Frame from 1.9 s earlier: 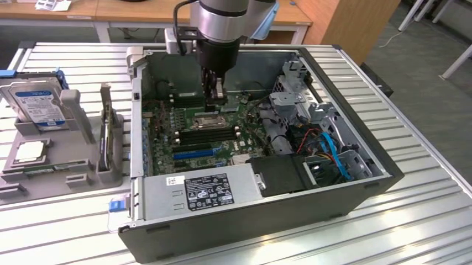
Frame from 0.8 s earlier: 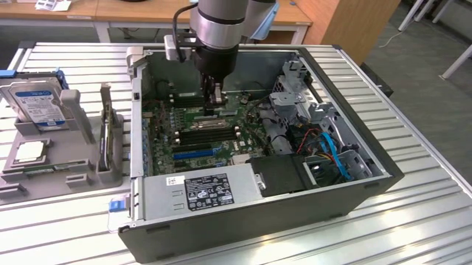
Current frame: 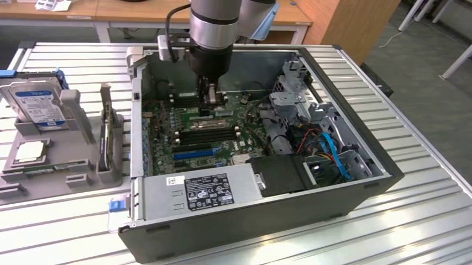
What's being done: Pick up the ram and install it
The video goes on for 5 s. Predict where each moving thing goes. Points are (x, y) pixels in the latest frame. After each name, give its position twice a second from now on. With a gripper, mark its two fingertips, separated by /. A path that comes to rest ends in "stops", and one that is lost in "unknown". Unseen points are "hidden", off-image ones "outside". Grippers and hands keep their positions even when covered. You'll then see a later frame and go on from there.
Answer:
green RAM stick: (206, 116) (206, 117) (206, 119) (206, 122) (206, 124) (206, 126) (206, 127) stops
gripper: (203, 113)/(203, 114) (203, 114)/(203, 114) (203, 116)/(203, 117) (203, 119)/(203, 120) (204, 123)/(204, 124) (204, 124)/(204, 124) (203, 126)/(203, 127) stops

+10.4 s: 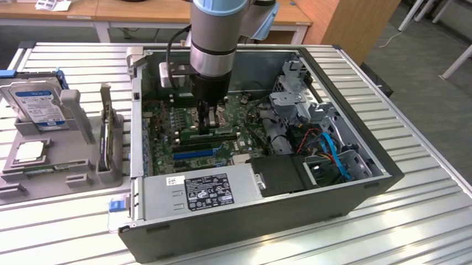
gripper: (203, 132)/(203, 132) (203, 132)/(203, 133) (203, 132)/(203, 133) (203, 133)/(203, 134) (203, 133)/(203, 134) (203, 133)/(203, 134) (203, 133)/(203, 134) (202, 131)/(204, 136) (202, 130)/(204, 135) (203, 126)/(204, 131) (203, 122)/(204, 127)

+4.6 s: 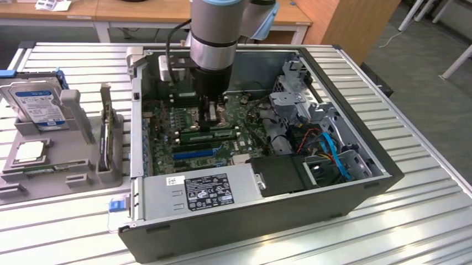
gripper: (203, 125)/(204, 130) (203, 120)/(204, 125) (204, 118)/(205, 122) (204, 118)/(204, 118) (204, 117)/(204, 117) (204, 117)/(204, 117) (204, 117)/(204, 117) (206, 117)/(206, 117) (216, 116)/(216, 116) (226, 115)/(226, 115) (233, 114)/(233, 115)

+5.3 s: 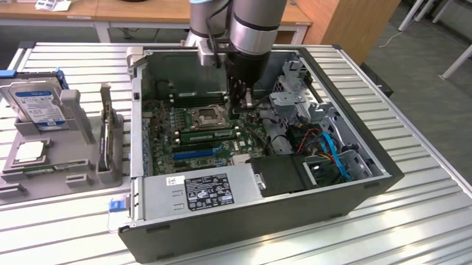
gripper: (233, 117)/(233, 117) (232, 120)/(232, 120) (231, 124)/(231, 124) (231, 127)/(231, 127) (231, 128)/(231, 128) (230, 129)/(230, 129) (230, 130)/(230, 130) (230, 131)/(230, 131) (229, 130)/(229, 130) (223, 129)/(224, 129) (214, 130)/(214, 130)

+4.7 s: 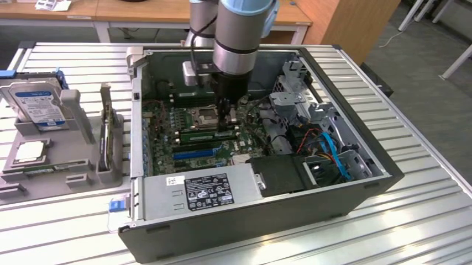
gripper: (220, 130)/(220, 130) (210, 131)/(210, 131) (201, 131)/(201, 132) (191, 133)/(191, 133) (187, 133)/(187, 133) (187, 135)/(187, 136) (187, 133)/(188, 133) (187, 126)/(187, 127) (192, 119)/(192, 119) (203, 115)/(203, 115) (212, 110)/(212, 111)

